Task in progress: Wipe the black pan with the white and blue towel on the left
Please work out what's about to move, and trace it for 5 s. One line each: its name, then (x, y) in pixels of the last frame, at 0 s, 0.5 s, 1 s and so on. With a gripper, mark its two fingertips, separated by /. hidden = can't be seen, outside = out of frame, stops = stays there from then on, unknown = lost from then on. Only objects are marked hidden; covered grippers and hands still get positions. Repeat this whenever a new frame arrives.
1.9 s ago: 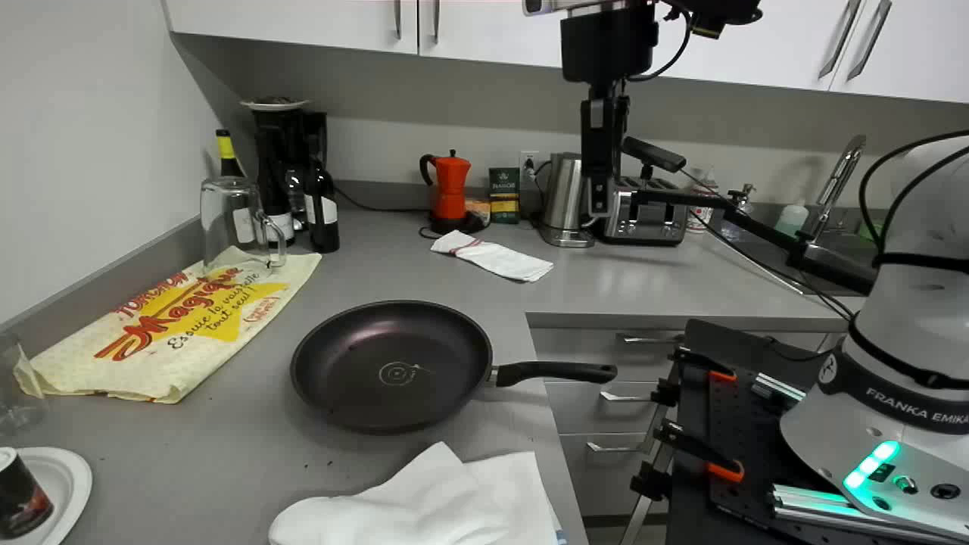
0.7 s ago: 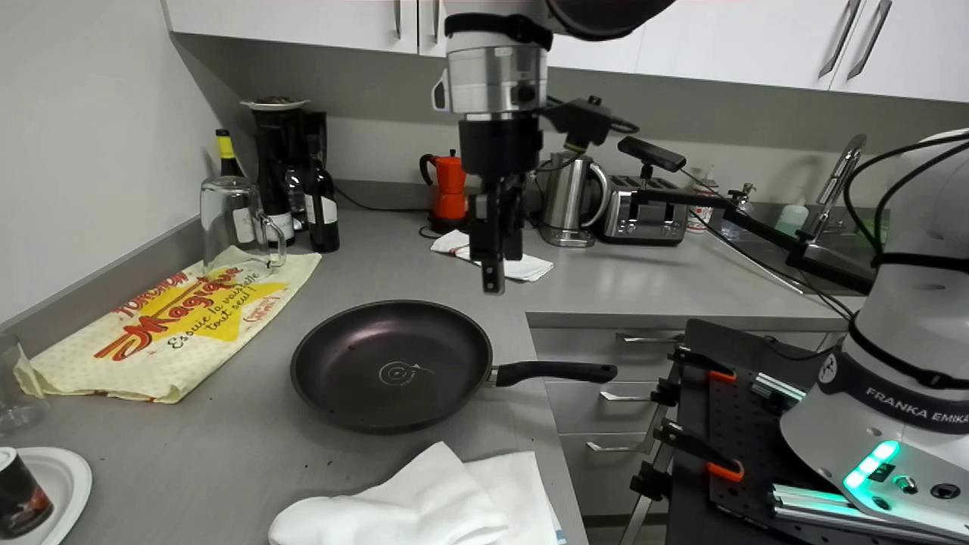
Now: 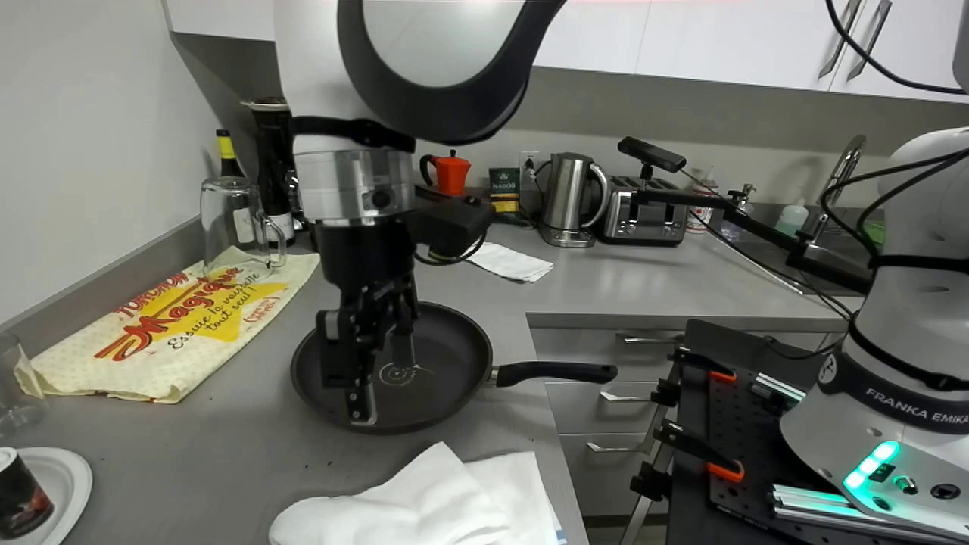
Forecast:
white towel with blue stripes: (397, 512) (397, 512) (397, 512) (397, 512) (397, 513) (394, 517) (378, 492) (373, 426) (386, 366) (398, 378) (404, 391)
gripper: (404, 368)/(367, 419) (377, 448)/(337, 521) (393, 477)/outside (392, 500)/outside (393, 505)/outside (392, 524)/(387, 543) (382, 508)/(378, 524) (379, 411)/(372, 424) (386, 344)/(379, 350) (392, 370)/(386, 372) (397, 387)/(391, 389)

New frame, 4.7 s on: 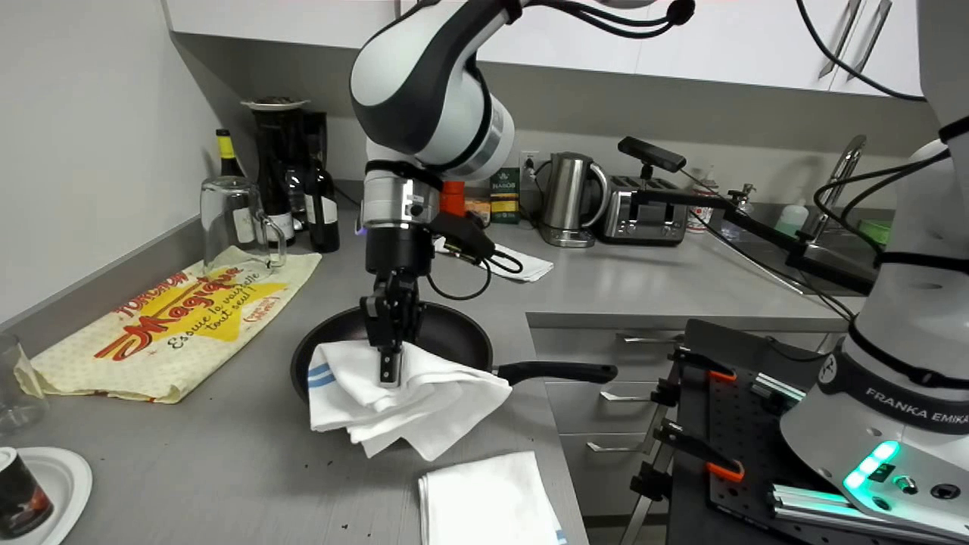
white towel with blue stripes: (403, 394) (405, 388) (411, 388) (422, 399) (425, 402) (421, 400) (422, 390) (433, 362) (441, 332) (428, 301) (386, 322)
gripper: (397, 385)/(391, 387) (396, 381)/(390, 382) (404, 374)/(399, 375) (417, 394)/(411, 397) (418, 407)/(413, 410) (418, 408)/(414, 413) (423, 399)/(418, 404) (432, 358)/(429, 364) (444, 325)/(440, 330) (433, 294)/(430, 301) (386, 268)/(381, 277)

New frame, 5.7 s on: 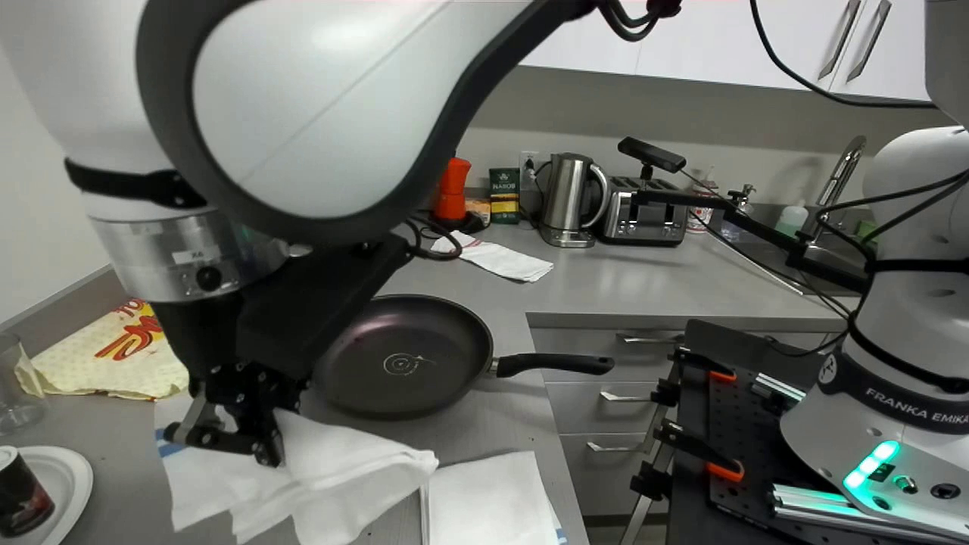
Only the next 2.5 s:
white towel with blue stripes: (285, 474) (311, 500) (337, 526) stops
gripper: (293, 437)/(281, 452) (293, 506)/(281, 522) (342, 511)/outside (402, 465)/outside (491, 416)/(455, 512) (610, 352)/(589, 418)

